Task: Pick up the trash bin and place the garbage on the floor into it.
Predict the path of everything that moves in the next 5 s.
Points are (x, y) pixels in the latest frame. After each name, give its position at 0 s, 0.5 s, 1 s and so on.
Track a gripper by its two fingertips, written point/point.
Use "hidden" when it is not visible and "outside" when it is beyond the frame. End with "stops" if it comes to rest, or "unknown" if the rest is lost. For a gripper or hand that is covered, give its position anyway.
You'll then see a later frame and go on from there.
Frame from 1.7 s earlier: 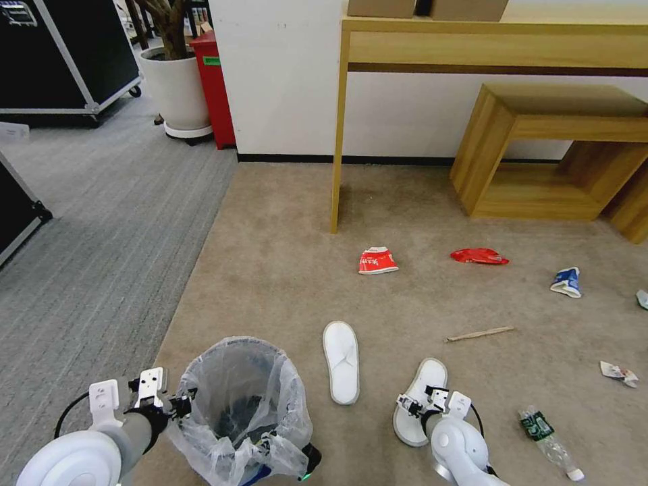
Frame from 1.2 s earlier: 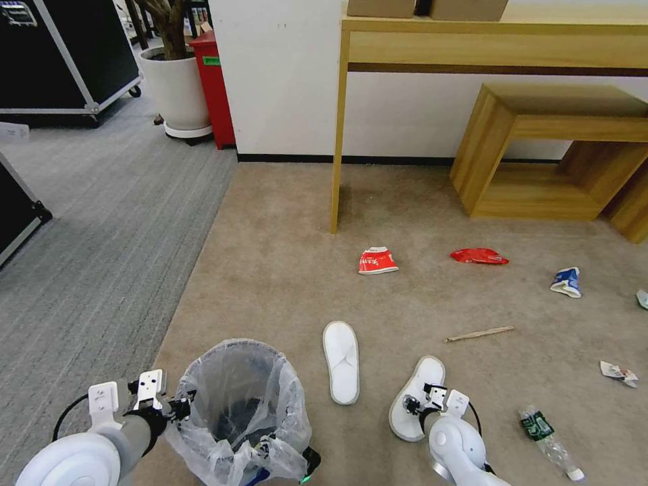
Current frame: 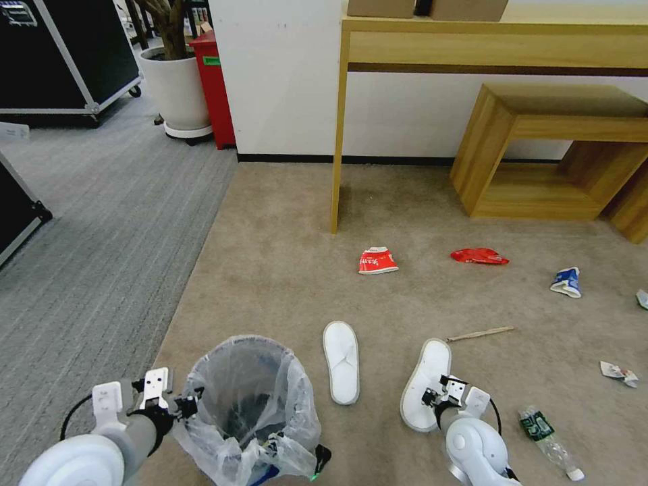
trash bin with plastic liner: (249, 413) (243, 405) (238, 399) (239, 400) (239, 402) (237, 405) stops
white slipper: (426, 386) (410, 313) (389, 256) (341, 266) (296, 277) (261, 290) (226, 306) (210, 314) (200, 326) (211, 351) (222, 376)
robot's left gripper: (203, 393)/(203, 393) (185, 373)/(185, 373) (186, 378)/(187, 378) (192, 372)/(192, 372) (190, 381)/(190, 381) (187, 387)/(187, 387) (185, 387)/(185, 387) (184, 385)/(184, 385) (184, 385)/(184, 385) (183, 384)/(184, 384) (181, 380)/(182, 380)
robot's right gripper: (428, 390)/(428, 390) (429, 339)/(429, 339) (393, 281)/(393, 281) (346, 307)/(346, 307) (308, 295)/(308, 295) (284, 301)/(284, 301) (247, 317)/(247, 318) (223, 339)/(223, 339) (216, 335)/(216, 335) (230, 325)/(219, 342) (338, 227)/(308, 241)

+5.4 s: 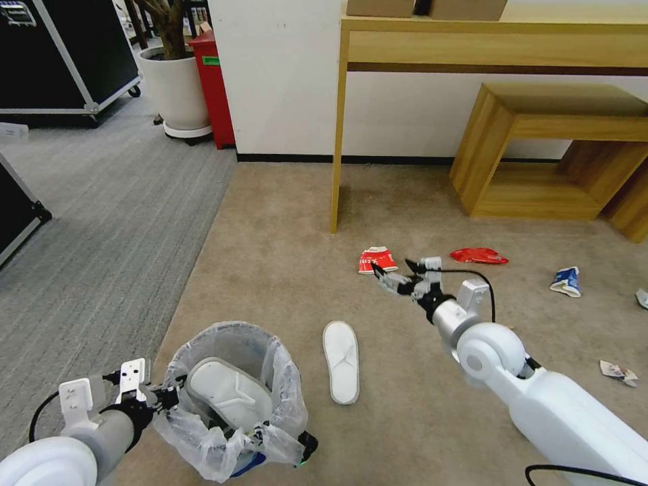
trash bin with plastic liner: (234, 402) (236, 409) (233, 411) (231, 411) (233, 415) (233, 419) (232, 422) (232, 425) stops
white slipper: (231, 396) (233, 403) (230, 406) (228, 404) (231, 409) (231, 413) (230, 416) (229, 419) stops
robot's left gripper: (184, 379)/(184, 379) (186, 387)/(186, 386) (183, 390)/(183, 390) (182, 389)/(182, 389) (184, 393)/(184, 393) (186, 399)/(186, 399) (186, 401)/(186, 401) (185, 403)/(185, 403) stops
robot's right gripper: (404, 252)/(370, 255) (387, 300)/(354, 303) (375, 308)/(342, 312) (351, 327)/(318, 332) (354, 327)/(322, 331) (355, 334)/(323, 338) (355, 337)/(324, 341) (361, 343)/(330, 345) (358, 350)/(327, 352) (348, 351)/(319, 353) (340, 345)/(328, 346)

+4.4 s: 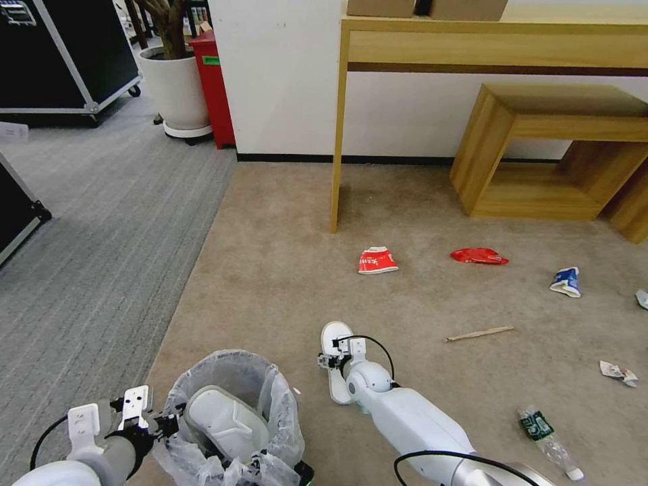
trash bin with plastic liner: (231, 429) (231, 429) (232, 428) (232, 424) (234, 415) (233, 403) (234, 403) (235, 405) (233, 404) (236, 404) (240, 404)
white slipper: (228, 423) (228, 422) (229, 421) (230, 417) (232, 408) (231, 397) (233, 397) (234, 399) (230, 397) (231, 397) (236, 397)
white slipper: (339, 362) (338, 359) (338, 356) (317, 321) (265, 237) (193, 293) (187, 318) (201, 328) (222, 365) (235, 385) (241, 385)
robot's left gripper: (183, 408)/(184, 408) (184, 408)/(184, 408) (184, 408)/(184, 408) (186, 404)/(186, 404) (188, 398)/(188, 398) (189, 384)/(189, 384) (187, 379)/(188, 379) (189, 382)/(189, 382) (186, 382)/(186, 382) (186, 381)/(187, 381) (194, 378)/(195, 378)
robot's right gripper: (351, 351)/(321, 354) (341, 346)/(325, 347) (336, 343)/(336, 343) (338, 325)/(338, 325) (312, 214)/(312, 214) (189, 272)/(189, 272) (190, 311)/(190, 312) (205, 315)/(205, 315) (219, 301)/(206, 317) (282, 251)/(252, 267) (461, 244)/(421, 247)

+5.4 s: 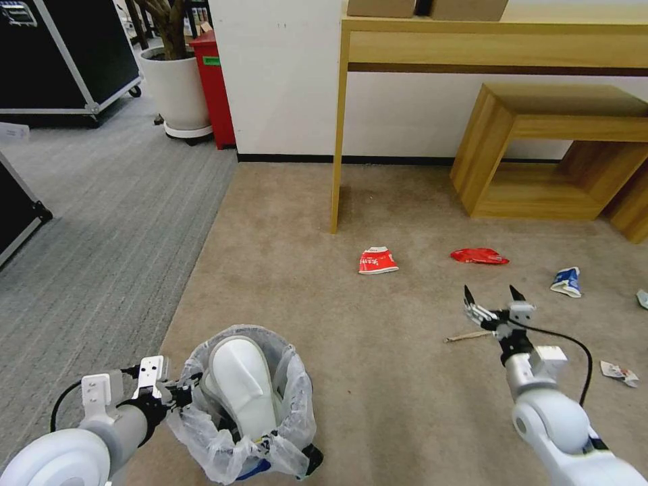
trash bin with plastic liner: (243, 405) (242, 407) (239, 405) (236, 410) (236, 413) (239, 414) (239, 416) (239, 419) stops
white slipper: (244, 387) (243, 391) (244, 401) (241, 405) (240, 408) (243, 409) (244, 411) stops
plastic bottle with green label: hidden hidden (553, 454) (546, 445) (507, 414) (479, 392) (470, 385) (470, 385) (470, 390) (465, 389) (441, 377)
robot's left gripper: (199, 377)/(199, 377) (201, 377)/(201, 377) (198, 374)/(198, 374) (194, 377)/(195, 377) (195, 381)/(195, 381) (196, 383)/(196, 383) (196, 386)/(196, 386) (195, 388)/(196, 388) stops
robot's right gripper: (510, 282)/(464, 282) (521, 308)/(473, 303) (512, 304)/(463, 299) (504, 302)/(456, 299) (500, 303)/(452, 301) (501, 301)/(453, 300) (498, 299)/(451, 299) (494, 299)/(447, 300) (490, 298)/(444, 299) stops

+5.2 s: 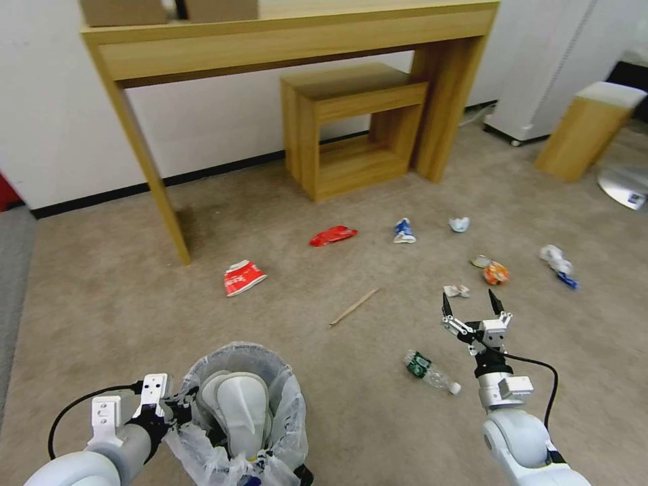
plastic bottle with green label: (430, 372) (425, 370) (425, 370) (425, 370) (425, 370) (428, 381) (433, 402) (436, 414) (439, 426) stops
robot's right gripper: (490, 293)/(445, 296) (491, 294)/(445, 296) (489, 295)/(444, 298) (490, 296)/(444, 298) (491, 296)/(445, 298) (488, 295)/(442, 298) (488, 295)/(443, 298) (503, 290)/(456, 295) (509, 309)/(476, 335) (509, 344)/(498, 385) (522, 365)/(515, 407)

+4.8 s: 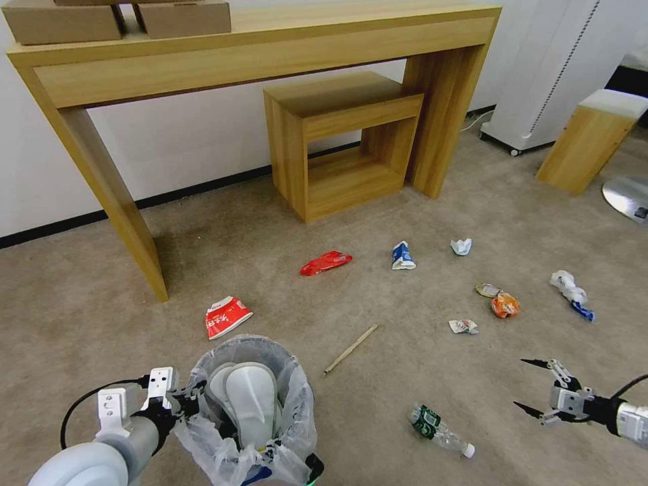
trash bin with plastic liner: (248, 414) (251, 425) (244, 435) (245, 440) (249, 440) (250, 444) stops
white slipper: (244, 401) (248, 412) (240, 422) (241, 427) (245, 428) (245, 432) stops
white slipper: (251, 407) (255, 418) (248, 429) (249, 433) (252, 434) (253, 438) (253, 439) stops
plastic bottle with green label: (440, 430) (440, 430) (440, 430) (441, 438) (443, 443) stops
robot's left gripper: (204, 385)/(204, 385) (209, 395)/(209, 395) (200, 407)/(201, 407) (202, 415)/(202, 415) (202, 418)/(203, 418) (202, 421)/(203, 421) (203, 424)/(204, 424) (203, 425)/(203, 425) (202, 430)/(202, 430) (201, 425)/(201, 425) (205, 424)/(205, 424)
robot's right gripper: (523, 361)/(515, 403) (505, 370)/(498, 410) (469, 380)/(451, 412) (451, 391)/(432, 422) (458, 393)/(441, 426) (460, 391)/(442, 424) (463, 379)/(446, 414) (457, 359)/(446, 402) (439, 406)/(439, 461) (447, 445)/outside (475, 443)/outside

